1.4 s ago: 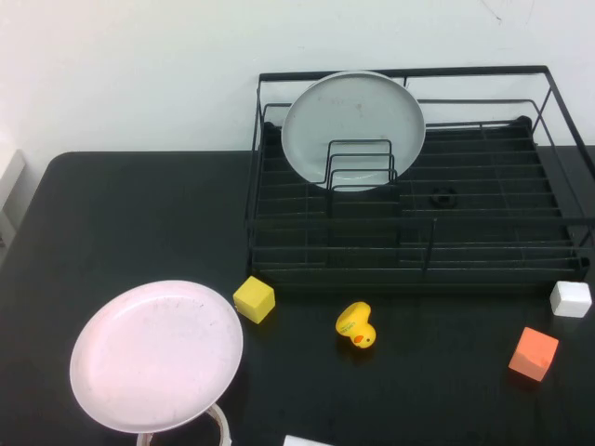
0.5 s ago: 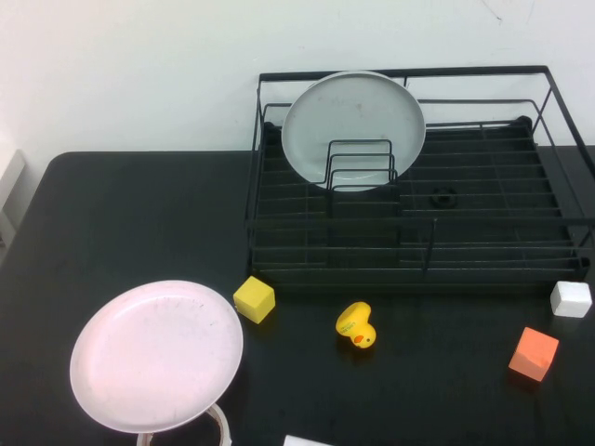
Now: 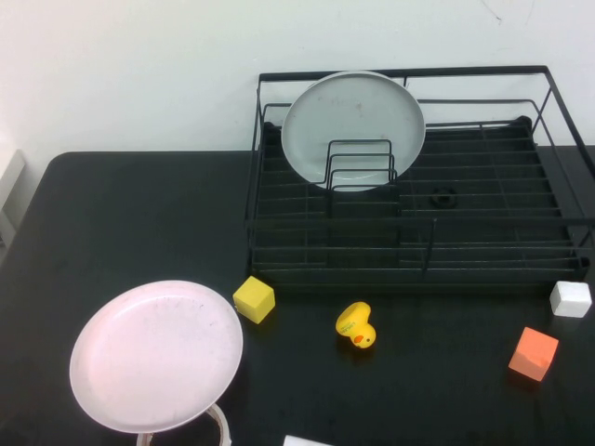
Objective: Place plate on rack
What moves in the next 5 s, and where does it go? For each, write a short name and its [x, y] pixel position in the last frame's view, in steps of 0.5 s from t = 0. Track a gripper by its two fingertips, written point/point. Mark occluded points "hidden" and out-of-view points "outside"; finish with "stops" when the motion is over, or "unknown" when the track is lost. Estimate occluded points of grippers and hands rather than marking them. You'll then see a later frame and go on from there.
pink plate: [156, 356] [156, 356] [156, 356] [156, 356] [156, 356] [156, 356] [156, 356] [137, 341] [140, 339] [145, 341] [140, 341]
white tape roll: [184, 438] [184, 438] [184, 438] [184, 438] [184, 438] [184, 438] [184, 438] [168, 425] stops
robot's left gripper: [21, 428]/[21, 428] outside outside [110, 417]/[110, 417] [180, 392]/[202, 430] [183, 409]/[201, 443] [179, 408]/[196, 438] [171, 402]/[172, 403] [180, 384]/[180, 385] [167, 385]/[192, 427] [163, 389]/[185, 411]

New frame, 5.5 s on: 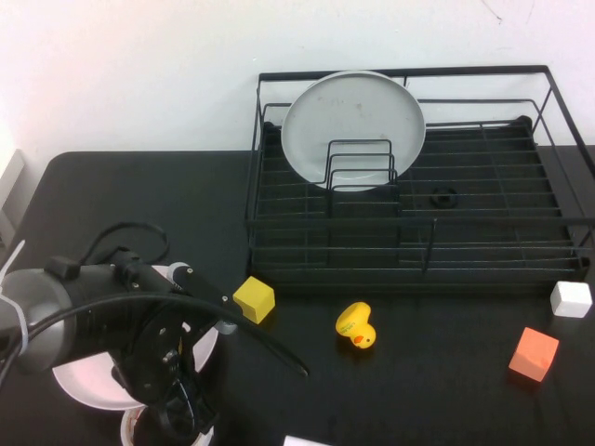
pink plate: [135, 337] [125, 357] [125, 342] [213, 317] [376, 299] [408, 299] [419, 303] [429, 301] [437, 229] [446, 158] [447, 110]
robot's left gripper: [160, 396]/[180, 413] [174, 400]/[175, 401] [172, 357]/[173, 357] [230, 373]/[230, 374] [390, 396]/[391, 397] [429, 403]/[429, 404] [432, 405]/[433, 406] [434, 405]/[434, 406] [424, 386]/[444, 425] [392, 381]/[398, 386] [213, 420]/[214, 420]
robot's right gripper: outside outside outside outside outside outside [534, 257]/[548, 271] [478, 279]/[493, 290] [480, 275]/[484, 278] [492, 172]/[496, 169] [520, 47]/[525, 39]

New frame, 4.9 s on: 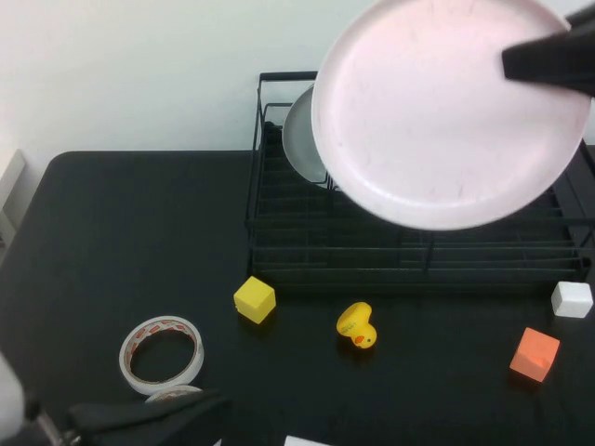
pink plate: [452, 105] [432, 122] [411, 126] [383, 83] [366, 72] [364, 94] [363, 129] [356, 146] stops
robot's left gripper: [228, 401]/[228, 401] [190, 416]/[190, 417] outside outside outside outside stops
robot's right gripper: [518, 54]/[523, 47] [504, 78]/[508, 71] [449, 56]/[452, 46] [412, 51]/[415, 42] [397, 28]/[401, 19] [391, 61]/[394, 52] [391, 67]/[397, 51] [403, 27]/[417, 8] outside outside outside

